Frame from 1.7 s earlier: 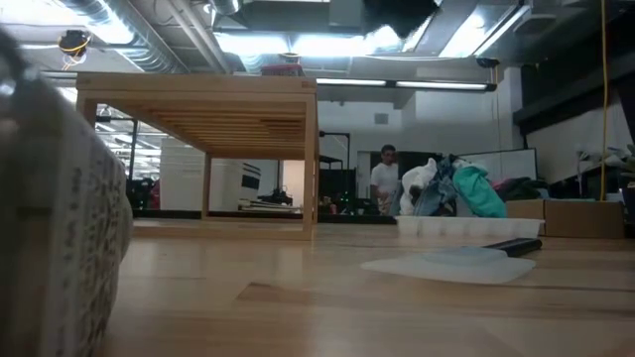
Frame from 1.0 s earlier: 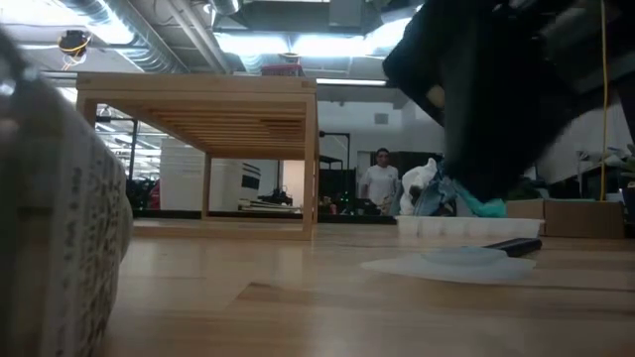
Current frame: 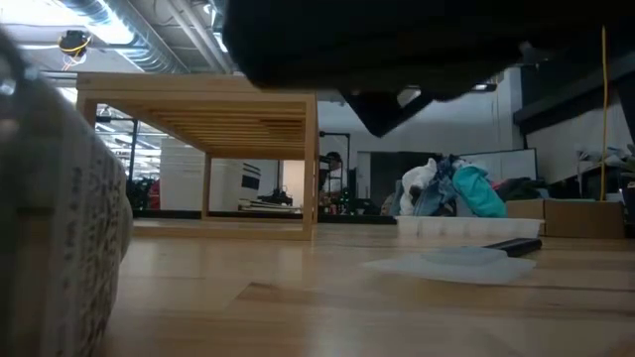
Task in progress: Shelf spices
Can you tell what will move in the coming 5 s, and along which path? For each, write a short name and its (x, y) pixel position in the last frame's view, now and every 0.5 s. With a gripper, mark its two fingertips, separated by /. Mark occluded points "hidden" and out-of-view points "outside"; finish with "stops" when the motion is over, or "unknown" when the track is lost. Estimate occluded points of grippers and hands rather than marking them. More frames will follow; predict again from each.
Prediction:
glass seasoning jar with white lid: (45, 218) (113, 227) (181, 236) (181, 229) (182, 228) (182, 228) (182, 228) (174, 226) (167, 217) (167, 182) (189, 215)
robot's left gripper: outside outside (183, 310)/(182, 311) (121, 194)/(121, 194) (9, 175)/(9, 175) (47, 198)/(47, 198) (87, 203)/(87, 203) (81, 207)/(81, 207) (87, 193)/(87, 193) (97, 118)/(97, 118) (136, 124)/(136, 124)
robot's right gripper: outside/(238, 1) (207, 214)/(207, 215) (192, 227)/(192, 227) (191, 71)/(192, 71) (274, 61)/(274, 61) (287, 128)/(287, 128) (299, 143)/(299, 143) (299, 179)/(299, 179) (305, 187)/(305, 187) (310, 195)/(310, 195) (339, 247)/(339, 247)

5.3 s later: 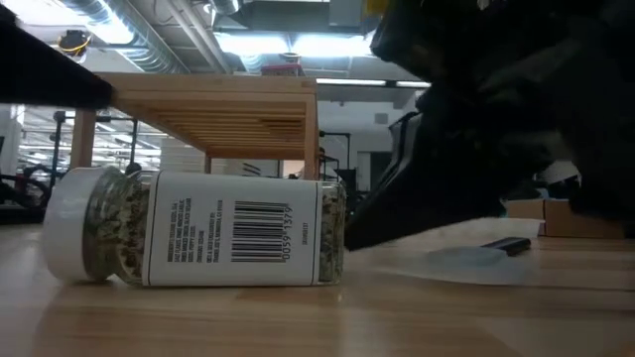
glass seasoning jar with white lid: (193, 228) (193, 228) (193, 228) (193, 228) (220, 227) (246, 226) (234, 226) (231, 226) (239, 216) (255, 199) (275, 181)
robot's left gripper: (112, 95)/(112, 95) (56, 125)/(56, 125) (41, 158)/(41, 158) (41, 158)/(41, 158) (40, 158)/(40, 158) (40, 158)/(40, 158) (93, 178)/(93, 178) (121, 222)/(121, 222) (156, 198)/(156, 198) (184, 128)/(184, 128) (232, 81)/(232, 81)
robot's right gripper: (342, 227)/(342, 227) (346, 151)/(346, 151) (332, 125)/(332, 125) (316, 162)/(316, 162) (336, 188)/(336, 188) (358, 217)/(358, 217) (338, 191)/(338, 191) (339, 191)/(339, 191) (343, 197)/(343, 197) (344, 199)/(344, 199) (351, 214)/(351, 214)

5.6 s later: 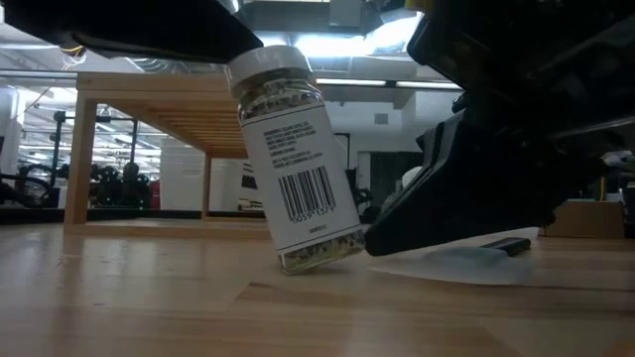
glass seasoning jar with white lid: (300, 160) (319, 160) (331, 167) (326, 167) (303, 164) (295, 164) (295, 164) (293, 162) (297, 165) (310, 167) (319, 169)
robot's left gripper: (262, 85)/(262, 85) (308, 65)/(308, 65) (324, 67)/(324, 67) (323, 22)/(323, 22) outside (211, 5)/(211, 5) (261, 216)/(261, 216) (288, 217)/(288, 217) (274, 223)/(274, 223) (270, 206)/(270, 206) (222, 200)/(222, 200)
robot's right gripper: (365, 235)/(365, 235) (366, 236)/(366, 236) (367, 233)/(367, 233) (365, 230)/(365, 230) (349, 208)/(349, 208) (349, 192)/(349, 192) (341, 200)/(341, 200) (334, 195)/(334, 195) (349, 200)/(349, 200) (351, 182)/(351, 182) (375, 225)/(375, 225)

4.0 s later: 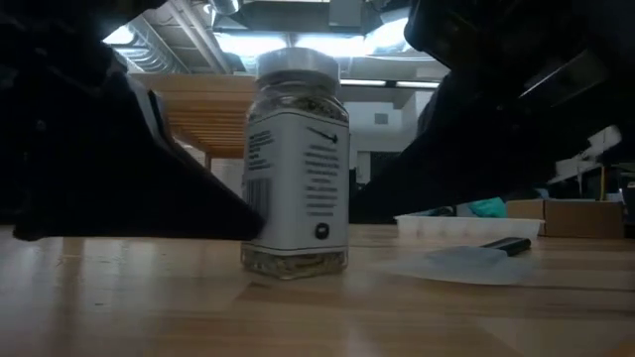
glass seasoning jar with white lid: (297, 165) (310, 167) (319, 169) stops
robot's left gripper: (274, 223)/(274, 223) (270, 206)/(270, 206) (222, 200)/(222, 200) (264, 218)/(264, 218) (288, 221)/(288, 221) (276, 224)/(276, 224) outside outside outside stops
robot's right gripper: (349, 200)/(349, 200) (351, 182)/(351, 182) (375, 225)/(375, 225) (374, 218)/(374, 218) (367, 211)/(367, 211) (365, 208)/(365, 208) (371, 213)/(371, 213) outside outside outside outside

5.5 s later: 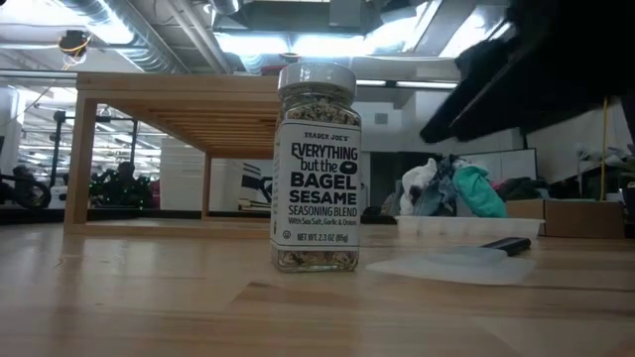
glass seasoning jar with white lid: (316, 169) (316, 169) (306, 167) (300, 166) (298, 166) (294, 164) (293, 163) (286, 159) (261, 74) (265, 0) (267, 17)
robot's left gripper: outside outside outside outside (132, 18)/(132, 18) (178, 115)/(178, 115) (240, 173)/(240, 173) (242, 167)/(242, 167) (199, 69)/(199, 69) outside (102, 1)/(102, 1)
robot's right gripper: (454, 120)/(426, 128) (386, 165)/(368, 175) (338, 185)/(326, 197) (323, 167)/(312, 185) (317, 166)/(306, 178) (313, 146)/(292, 170) (298, 129)/(276, 163) (266, 177)/(255, 198) (238, 86)/(232, 125) outside outside/(273, 15)

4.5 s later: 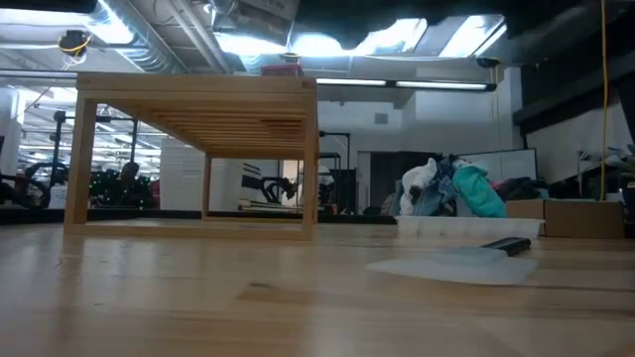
glass seasoning jar with white lid: (265, 0) (267, 17) (268, 33) (270, 50) (272, 56) stops
robot's left gripper: outside (102, 1)/(102, 1) (102, 3)/(102, 3) (102, 4)/(102, 4) (102, 4)/(102, 4) (98, 28)/(98, 28) (103, 38)/(103, 38) outside outside (107, 9)/(107, 9) outside
robot's right gripper: outside outside/(273, 15) (267, 39)/(272, 52) (261, 58)/(267, 72) (259, 58)/(270, 77) (272, 12)/(279, 38) outside outside outside outside outside

